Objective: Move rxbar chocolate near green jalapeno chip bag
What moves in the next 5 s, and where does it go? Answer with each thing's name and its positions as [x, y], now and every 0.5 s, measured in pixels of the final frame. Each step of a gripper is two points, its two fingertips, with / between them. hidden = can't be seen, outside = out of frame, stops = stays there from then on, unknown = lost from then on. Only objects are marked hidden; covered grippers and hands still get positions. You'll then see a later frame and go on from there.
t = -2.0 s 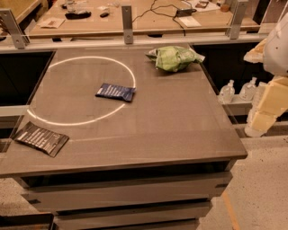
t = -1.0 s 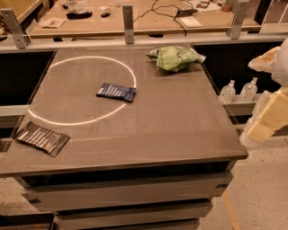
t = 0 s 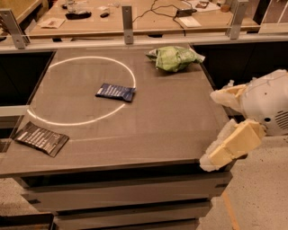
robot gripper with yellow fingers: [205, 166]/[212, 95] [187, 168]/[193, 100] [157, 175]/[171, 105] [122, 185]/[148, 110] [86, 194]/[125, 115] [31, 193]/[88, 118] [5, 184]/[63, 115] [8, 182]/[62, 115] [17, 177]/[68, 116] [27, 173]/[73, 117] [23, 173]/[72, 116]

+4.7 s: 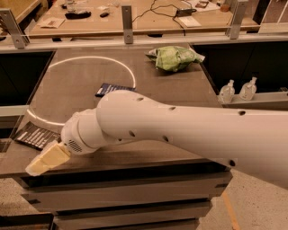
black rxbar chocolate bar: [40, 139] [40, 139] [40, 139] [40, 139] [40, 139] [40, 139] [40, 139] [38, 142] [42, 136] [52, 127] [62, 123]
robot gripper with yellow fingers: [30, 172]/[75, 117] [19, 174]/[71, 115] [9, 177]/[67, 113] [3, 178]/[56, 113] [5, 174]/[52, 114] [11, 168]/[51, 117] [17, 162]/[50, 120] [21, 157]/[42, 132] [30, 144]/[42, 130] [41, 132]/[50, 120] [53, 127]/[63, 115]

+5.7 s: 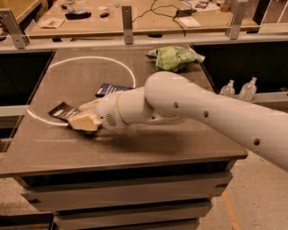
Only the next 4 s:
black rxbar chocolate bar: [76, 119] [107, 116] [119, 115] [121, 115] [123, 115] [132, 103] [144, 91] [155, 84] [166, 77]
robot gripper with yellow fingers: [70, 121]/[80, 109] [102, 119]/[110, 106] [115, 118]/[122, 105] [117, 118]/[125, 105] [119, 118]/[127, 105] [127, 106]/[135, 94] [138, 94]/[147, 84] [150, 87]/[159, 77] [162, 80]/[171, 70]

